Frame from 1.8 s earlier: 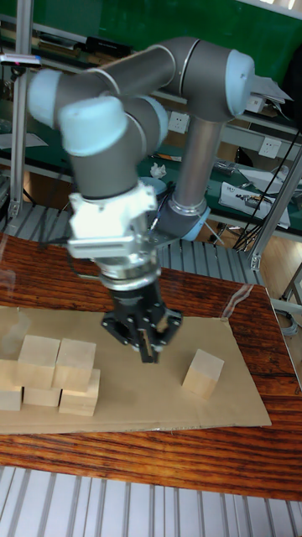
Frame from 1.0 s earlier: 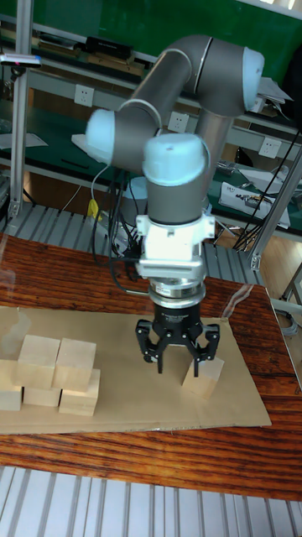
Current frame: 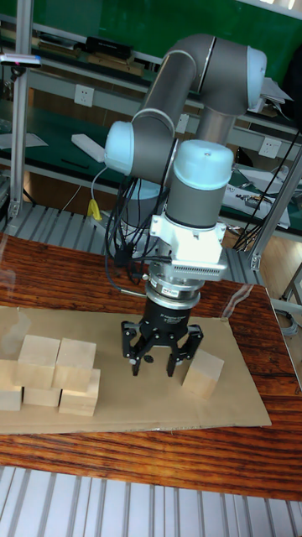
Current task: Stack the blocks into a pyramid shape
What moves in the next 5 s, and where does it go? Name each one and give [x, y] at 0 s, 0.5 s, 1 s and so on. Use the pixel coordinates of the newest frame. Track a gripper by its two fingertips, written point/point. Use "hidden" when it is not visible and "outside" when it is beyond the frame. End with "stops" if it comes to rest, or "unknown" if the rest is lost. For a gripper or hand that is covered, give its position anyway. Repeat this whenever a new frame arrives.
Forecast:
light wooden cube: [203, 374] [203, 374] [203, 374] [203, 374] [203, 374] [203, 375] [200, 372] [187, 365] [160, 353] [133, 340] [123, 336]
black two-finger gripper: [135, 375]/[170, 376] [158, 369]/[198, 372] [170, 366]/[213, 371] [177, 366]/[221, 374] [183, 365]/[227, 377] [185, 373]/[223, 384] [182, 374]/[218, 383] [170, 369]/[206, 375] [145, 356]/[183, 361] [121, 343]/[159, 347] [111, 339]/[150, 343]

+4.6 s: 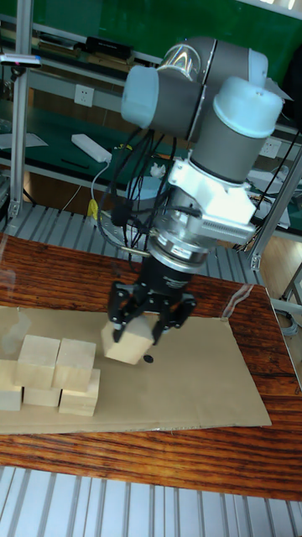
light wooden cube: [128, 337] [121, 336] [115, 335] [125, 333] [137, 329] [137, 320] [136, 311] [115, 308] [88, 308] [72, 311] [71, 322]
black two-finger gripper: [116, 341]/[155, 344] [109, 339]/[148, 342] [102, 338]/[142, 341] [110, 336]/[150, 339] [120, 332]/[160, 335] [119, 322]/[160, 326] [118, 311]/[160, 316] [98, 308]/[140, 313] [73, 307]/[116, 310] [56, 311]/[100, 314] [52, 323]/[98, 325]

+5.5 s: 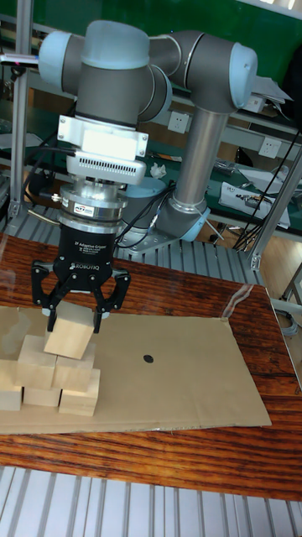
light wooden cube: [69, 330] [68, 334] [67, 334] [67, 334] [67, 335] [67, 335] [67, 336] [68, 335] [69, 336] [70, 340] [70, 340]
black two-finger gripper: [50, 331]/[96, 333] [49, 335]/[95, 337] [48, 335]/[94, 336] [47, 335]/[93, 336] [47, 337]/[93, 337] [47, 338]/[93, 338] [47, 339]/[93, 339] [48, 339]/[94, 339] [49, 339]/[96, 339] [49, 340]/[98, 340] [46, 340]/[97, 340]

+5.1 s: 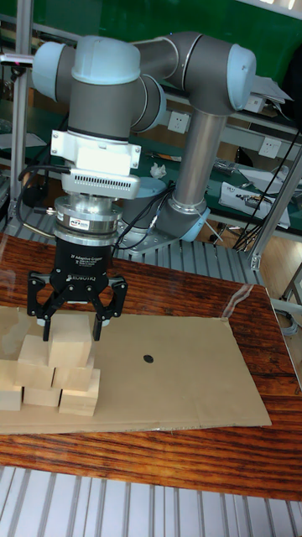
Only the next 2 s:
light wooden cube: [70, 340] [67, 340] [63, 339] [60, 338] [60, 338]
black two-finger gripper: [45, 340]/[96, 340] [59, 335]/[96, 335] [77, 328]/[96, 328] [91, 323]/[96, 323] [126, 315]/[131, 315]

